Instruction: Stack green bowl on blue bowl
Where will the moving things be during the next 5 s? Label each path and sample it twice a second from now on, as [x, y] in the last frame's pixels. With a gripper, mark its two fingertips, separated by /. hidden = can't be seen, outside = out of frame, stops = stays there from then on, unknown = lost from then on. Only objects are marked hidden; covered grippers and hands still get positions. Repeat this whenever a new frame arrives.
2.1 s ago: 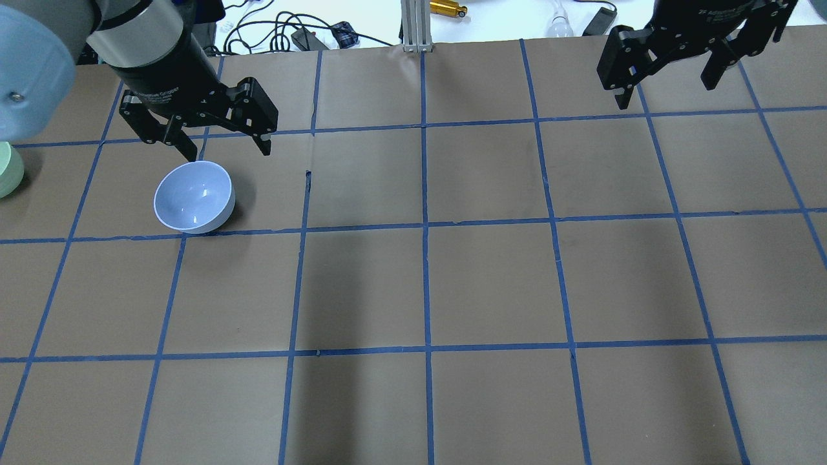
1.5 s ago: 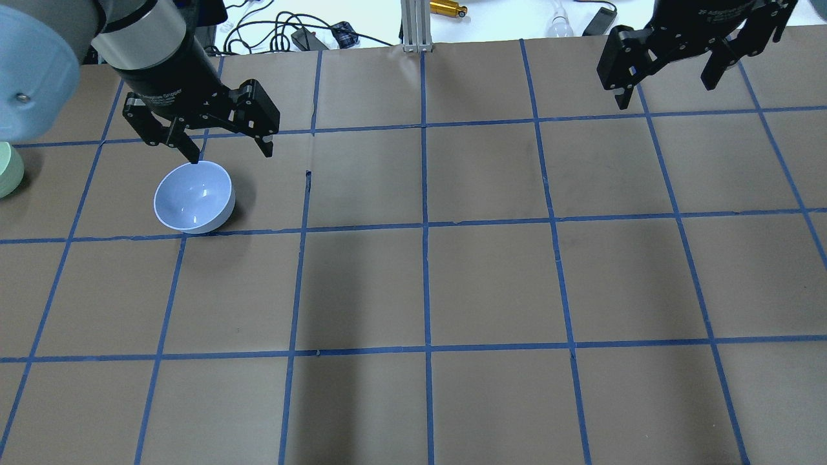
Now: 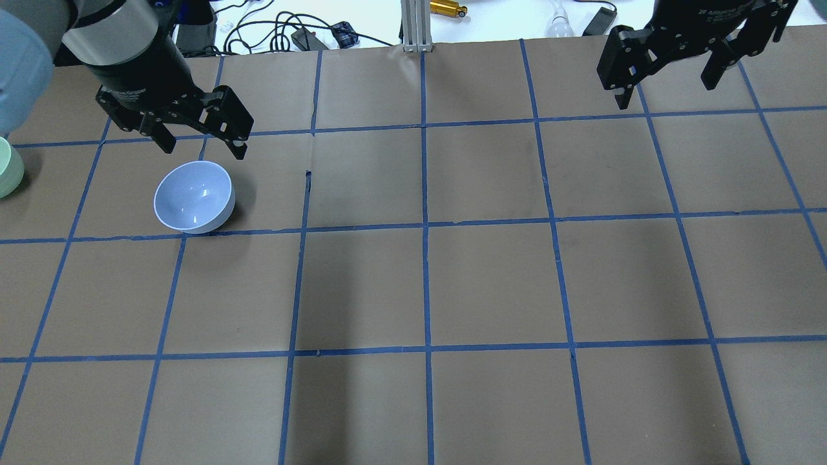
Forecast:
robot's left gripper: [175, 148]/[241, 153] [93, 149]/[148, 162] [11, 163]/[53, 182] outside outside outside outside outside outside outside outside

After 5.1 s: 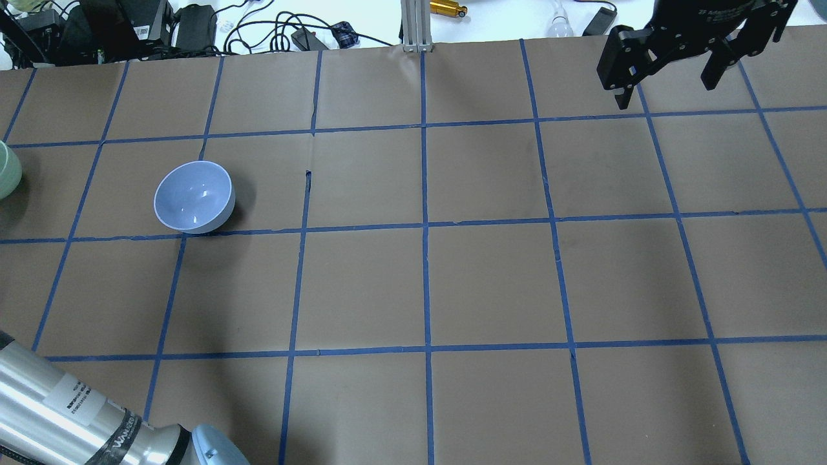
green bowl: [4, 172] [3, 177] [3, 177] [3, 176] [2, 173] [1, 166] [18, 140] [69, 133] [126, 143] [162, 161] [179, 178]
robot's left gripper: outside outside outside outside outside outside outside [52, 168]/[51, 170] [113, 179]/[112, 181] [158, 201]/[158, 204] [173, 220]/[173, 222]

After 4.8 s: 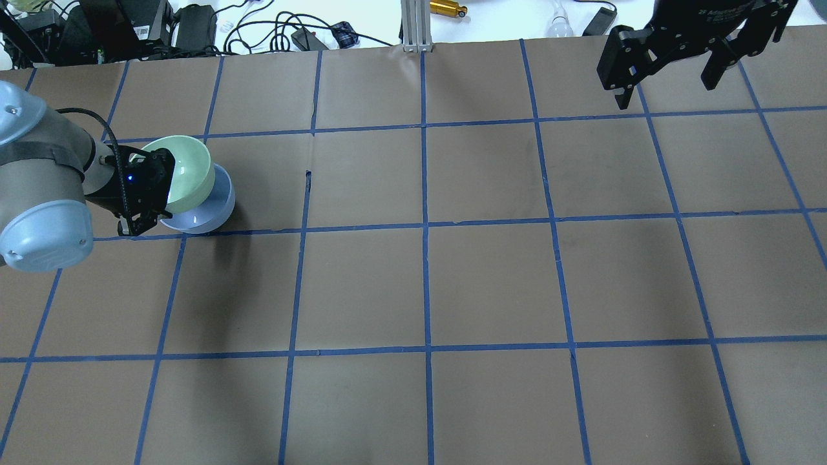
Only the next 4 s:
green bowl: [176, 174] [182, 182] [188, 189] stops
robot's left gripper: [169, 214]/[169, 216] [173, 217]/[172, 220] [171, 209]/[170, 220] [165, 185]/[163, 231] [165, 168]/[177, 213] [180, 145]/[205, 186] [193, 152]/[239, 178] [188, 163]/[250, 173] [188, 168]/[255, 171]

